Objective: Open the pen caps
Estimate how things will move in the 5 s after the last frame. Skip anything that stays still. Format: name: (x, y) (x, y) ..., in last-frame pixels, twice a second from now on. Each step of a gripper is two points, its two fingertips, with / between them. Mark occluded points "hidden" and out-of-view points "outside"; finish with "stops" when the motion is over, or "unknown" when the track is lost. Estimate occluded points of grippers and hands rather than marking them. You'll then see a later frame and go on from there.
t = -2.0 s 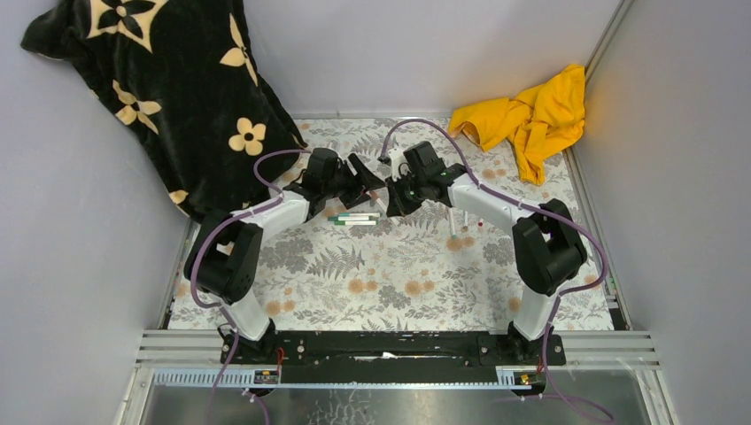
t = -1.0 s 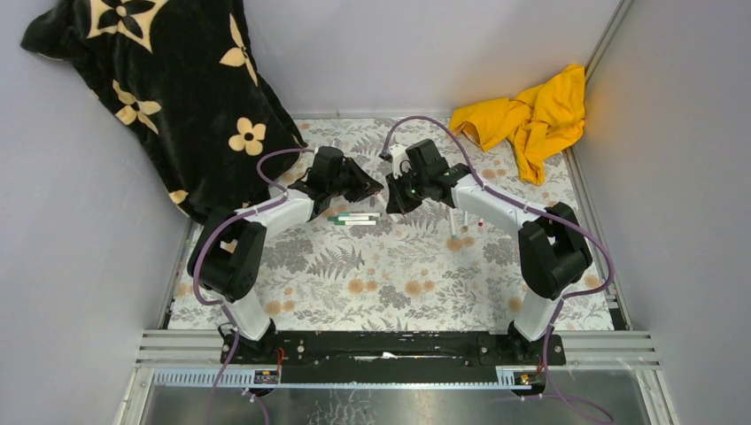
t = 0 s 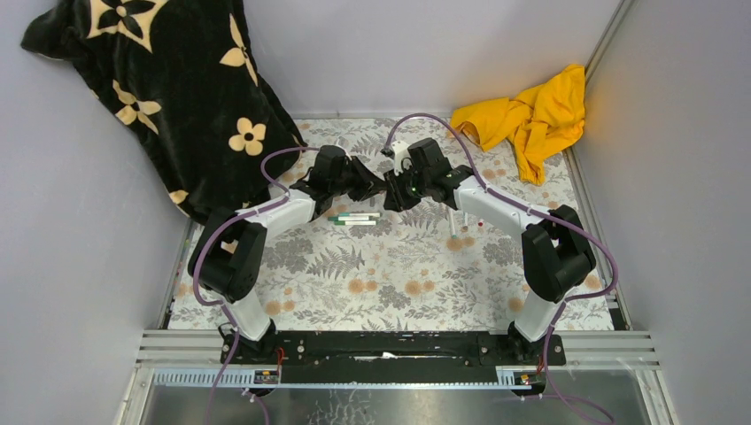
white pen with orange tip: (391, 208) (391, 208) (394, 209) (400, 209) (413, 222) (432, 216) (443, 217) stops
orange pen cap: (383, 190) (384, 190) (386, 191) (388, 186) hidden hidden (347, 188) stops
robot's left gripper: (386, 186)/(388, 185) (383, 184)/(384, 182) (384, 183)/(385, 182) (384, 178)/(386, 177) (355, 153)/(357, 151) (338, 174)/(341, 172) (329, 185)/(339, 178) (324, 181)/(339, 170) (324, 181)/(339, 169) (320, 189)/(338, 173) (317, 191)/(336, 174)
robot's right gripper: (385, 207)/(388, 204) (387, 204)/(387, 204) (389, 205)/(389, 205) (391, 201)/(391, 201) (407, 233)/(407, 233) (428, 217)/(428, 217) (440, 218)/(440, 218) (443, 218)/(451, 218) (436, 194)/(448, 192) (388, 160)/(401, 157) (369, 172)/(382, 169)

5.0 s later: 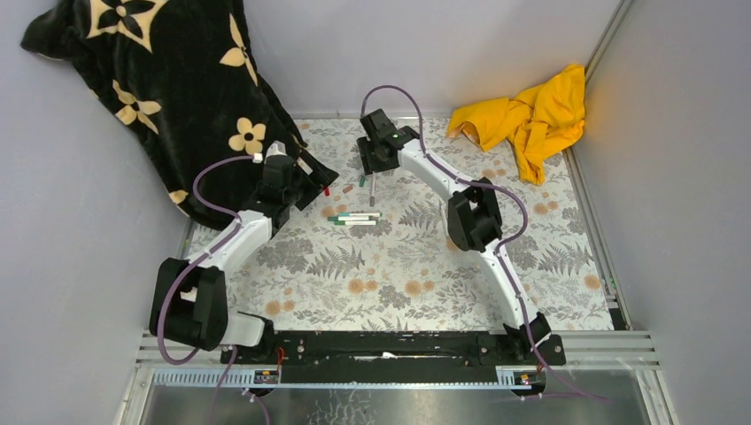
white pen with grey tip: (373, 186) (373, 186) (377, 186) (381, 186) (383, 180) (383, 170) (383, 165) (383, 166) (383, 168) (386, 166) (392, 166)
grey pen cap: (372, 201) (372, 201) (377, 201) (382, 202) (383, 197) (383, 188) (383, 183) (383, 184) hidden hidden hidden
robot's left gripper: (317, 191)/(336, 174) (316, 188)/(334, 171) (315, 189)/(333, 171) (320, 197)/(339, 181) (348, 192)/(364, 181) (372, 188)/(383, 181) (376, 190)/(386, 182) (385, 188)/(392, 182) (390, 186)/(392, 184) (391, 187)/(392, 186) (397, 186)/(398, 185)
robot's right gripper: (368, 173)/(381, 169) (369, 183)/(382, 180) (376, 183)/(376, 183) (382, 189)/(382, 189) (391, 155)/(391, 155) (385, 164)/(385, 164) (383, 160)/(383, 160) (383, 165)/(383, 165) (383, 165)/(383, 165) (385, 165)/(385, 166) (383, 170)/(386, 172)

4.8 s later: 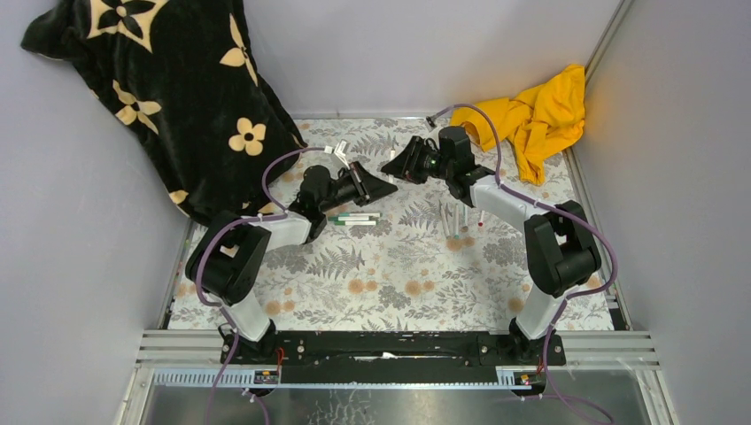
white pen with grey tip: (391, 166) (394, 166) (390, 170) (387, 173) (396, 154) (414, 129) (429, 156) (444, 183) (442, 205) (440, 215) (438, 223)
robot's left gripper: (396, 186)/(397, 185) (398, 187)/(399, 186) (393, 192)/(394, 192) (389, 192)/(391, 192) (393, 196)/(395, 195) (408, 243)/(409, 242) (390, 187)/(393, 186) (343, 193)/(345, 192) (336, 191)/(344, 187) (328, 190)/(346, 180) (327, 191)/(345, 181)
robot's right gripper: (382, 169)/(387, 172) (384, 171)/(385, 172) (383, 175)/(385, 176) (378, 175)/(379, 176) (380, 177)/(382, 178) (403, 116)/(405, 117) (413, 141)/(415, 142) (435, 178)/(437, 179) (435, 200)/(437, 199) (432, 213)/(434, 213) (433, 223)/(441, 222)

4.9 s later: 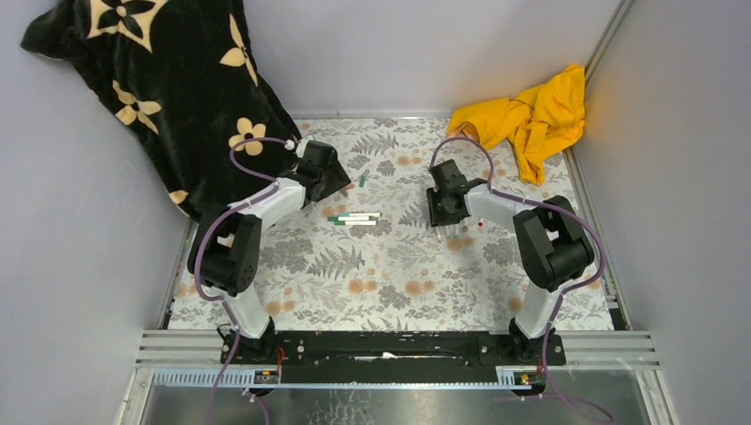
white pen with teal tip: (352, 218) (352, 218) (352, 218) (352, 218) (355, 213) (358, 204) (363, 208) (376, 212) (375, 209) stops
teal pen cap: (332, 218) (332, 218) (332, 218) (332, 218) (337, 209) (343, 195) (346, 199) (359, 198) stops
white pen with green cap: (356, 223) (356, 223) (356, 223) (356, 223) (355, 230) (354, 240) (354, 248) stops
robot's left gripper: (328, 190)/(345, 180) (324, 192)/(341, 181) (316, 206)/(334, 192) (314, 208)/(329, 193) (312, 209)/(326, 193) (311, 209)/(325, 194) (311, 214)/(325, 198) (312, 215)/(326, 199) stops
robot's right gripper: (433, 224)/(441, 223) (421, 209)/(432, 205) (384, 195)/(393, 187) (370, 214)/(377, 205) (372, 219)/(378, 209) (370, 214)/(373, 209) (374, 213)/(374, 213) (390, 222)/(390, 222) (383, 217)/(388, 212) (366, 210)/(373, 204) (368, 214)/(374, 208)

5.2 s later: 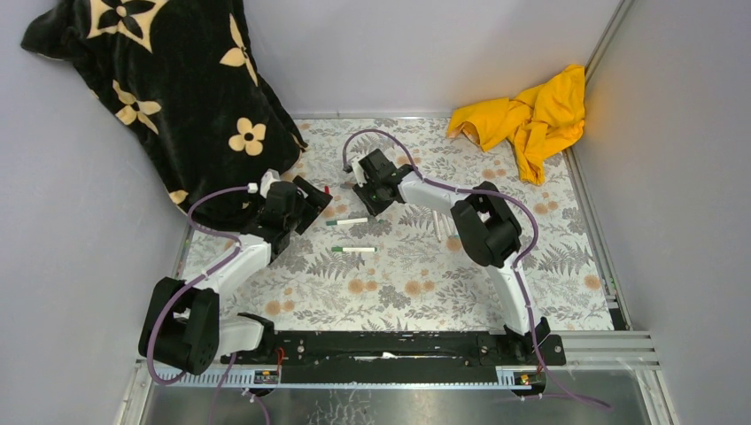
white pen with teal tip: (370, 209) (373, 212) (372, 210) (371, 213) (371, 212) (372, 211) (372, 211) (372, 211) (372, 209) (383, 223) (397, 233)
robot's left gripper: (314, 214)/(330, 196) (318, 216)/(335, 196) (337, 213)/(352, 193) (352, 207)/(365, 188) (356, 203)/(365, 191) (360, 199)/(362, 195) (361, 197)/(361, 196) (363, 195)/(363, 194) (365, 192)/(365, 191) (362, 187)/(363, 186) (338, 159)/(338, 158)
robot's right gripper: (371, 212)/(374, 209) (376, 213)/(376, 213) (373, 212)/(373, 212) (371, 219)/(371, 219) (369, 215)/(369, 215) (370, 214)/(370, 214) (369, 215)/(370, 214) (365, 215)/(370, 211) (362, 207)/(364, 206) (366, 204)/(366, 204) (390, 228)/(390, 228)

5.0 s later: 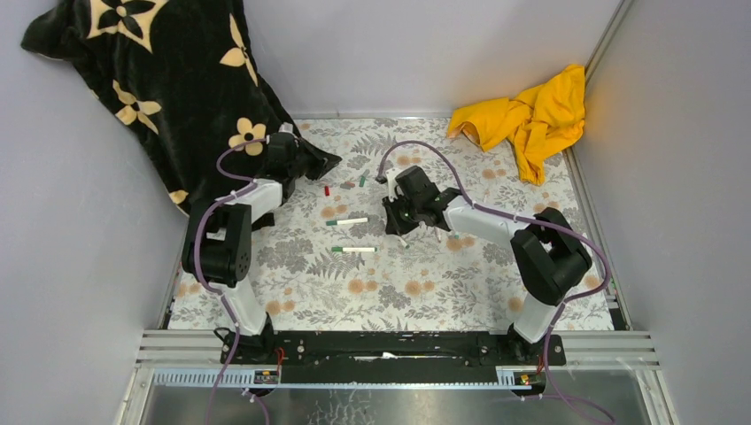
white pen with teal tip: (397, 234) (413, 220) (423, 220) (428, 221) stops
robot's left gripper: (338, 159)/(338, 158) (336, 185)/(339, 181) (334, 192)/(342, 183) (328, 186)/(338, 174) (318, 197)/(332, 177) (308, 204)/(321, 183) (307, 207)/(319, 186) (307, 206)/(318, 185) (306, 209)/(318, 187) (326, 214)/(340, 192) (348, 207)/(359, 191)
robot's right gripper: (390, 229)/(390, 229) (410, 217)/(410, 217) (416, 213)/(420, 212) (429, 215)/(436, 214) (393, 190)/(401, 184) (359, 213)/(366, 205) (357, 223)/(363, 214) (359, 219)/(359, 219) (368, 228)/(368, 228) (364, 217)/(364, 217) (368, 222)/(368, 222)

